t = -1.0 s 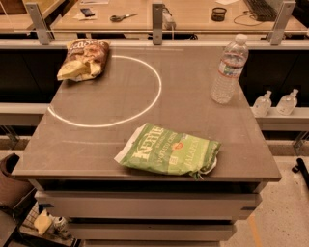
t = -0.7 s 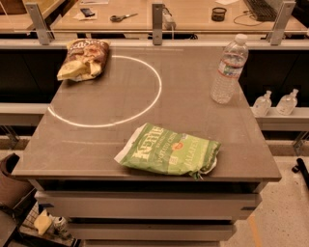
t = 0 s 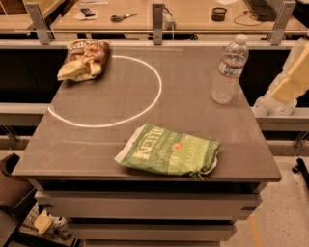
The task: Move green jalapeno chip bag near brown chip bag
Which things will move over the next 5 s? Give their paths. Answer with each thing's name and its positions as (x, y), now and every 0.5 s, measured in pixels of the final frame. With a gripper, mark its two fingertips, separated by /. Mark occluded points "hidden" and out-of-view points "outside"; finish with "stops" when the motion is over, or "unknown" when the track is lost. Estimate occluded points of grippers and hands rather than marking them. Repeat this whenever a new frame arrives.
green jalapeno chip bag: (168, 151) (168, 151) (168, 151) (168, 151) (168, 151) (168, 151) (168, 151) (165, 149) (165, 140) (165, 137) (165, 135)
robot gripper: (268, 103)/(305, 35) (245, 130)/(261, 46) (229, 148)/(238, 62) (218, 163)/(224, 81) (206, 179)/(211, 99) (198, 176)/(204, 99) (188, 180)/(198, 109) (188, 182)/(198, 126) (187, 173)/(196, 137) (188, 167)/(195, 139) (188, 161)/(193, 142)

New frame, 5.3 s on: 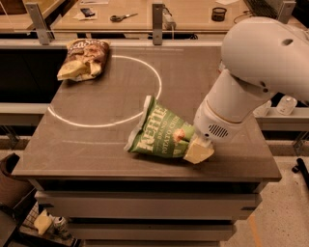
green jalapeno chip bag: (166, 133) (154, 117) (143, 101) (137, 84) (141, 66) (145, 48) (138, 38) (133, 34) (127, 32) (123, 31) (122, 31)
robot gripper: (189, 157)/(193, 144) (178, 137)/(182, 125) (168, 120)/(172, 109) (162, 105)/(165, 94) (164, 88)/(167, 77) (165, 70)/(169, 61) (157, 59)/(161, 50) (150, 54)/(153, 45) (142, 51)/(146, 43) (136, 50)/(140, 42) (135, 50)/(138, 42)

